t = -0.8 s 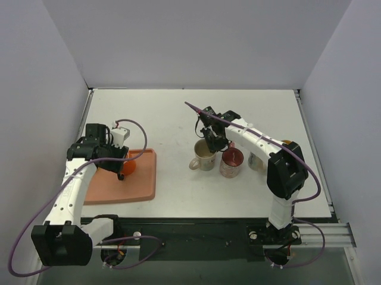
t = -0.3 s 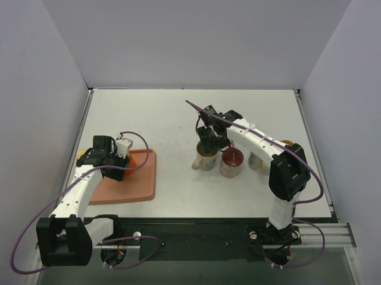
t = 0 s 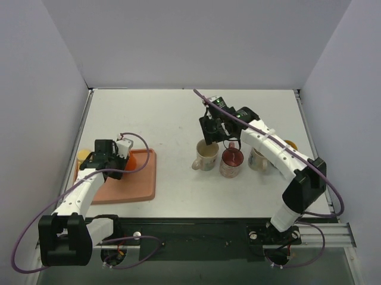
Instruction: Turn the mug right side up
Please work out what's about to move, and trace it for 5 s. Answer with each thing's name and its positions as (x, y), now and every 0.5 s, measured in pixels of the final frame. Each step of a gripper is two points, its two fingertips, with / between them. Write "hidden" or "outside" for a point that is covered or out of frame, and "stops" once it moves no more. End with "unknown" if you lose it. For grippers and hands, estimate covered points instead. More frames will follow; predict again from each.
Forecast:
orange mug: (127, 163) (139, 141) (157, 127) (169, 124) (170, 126) (176, 138) (197, 179) (203, 189) (201, 191) stops
robot's left gripper: (117, 171)/(122, 173) (127, 156)/(129, 157) (156, 146)/(157, 146) (165, 142)/(164, 143) (166, 145)/(166, 145) (159, 138)/(160, 140) (122, 148)/(137, 150) (111, 153)/(128, 156) (106, 153)/(123, 157) (82, 152)/(101, 157) (61, 172)/(80, 177)
robot's right gripper: (207, 142)/(220, 138) (200, 150)/(216, 136) (180, 146)/(194, 126) (187, 130)/(203, 109) (173, 118)/(183, 102) (183, 124)/(184, 121) (203, 169)/(205, 167) (210, 186)/(212, 184) (208, 187)/(211, 185) (201, 181)/(208, 173) (202, 169)/(210, 159)

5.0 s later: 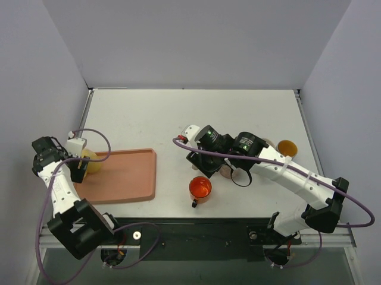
yellow mug: (89, 162) (89, 162) (91, 160) (93, 146) (124, 124) (152, 121) (171, 122) (174, 125) (212, 167) (230, 187) (227, 187)
robot's left gripper: (62, 174)/(80, 178) (70, 166)/(81, 171) (84, 169)/(85, 169) (85, 159)/(87, 160) (123, 136)/(124, 136) (166, 139)/(166, 140) (170, 140)/(170, 140) (169, 134)/(167, 135) (140, 135)/(153, 136) (131, 142)/(146, 144) (130, 144)/(145, 146)
robot's right gripper: (203, 169)/(210, 159) (203, 169)/(210, 159) (201, 170)/(208, 161) (200, 169)/(207, 160) (193, 153)/(201, 142) (190, 128)/(202, 112) (179, 120)/(189, 103) (179, 113)/(181, 110) (223, 158)/(225, 156) (238, 188)/(241, 187) (231, 187)/(237, 185)

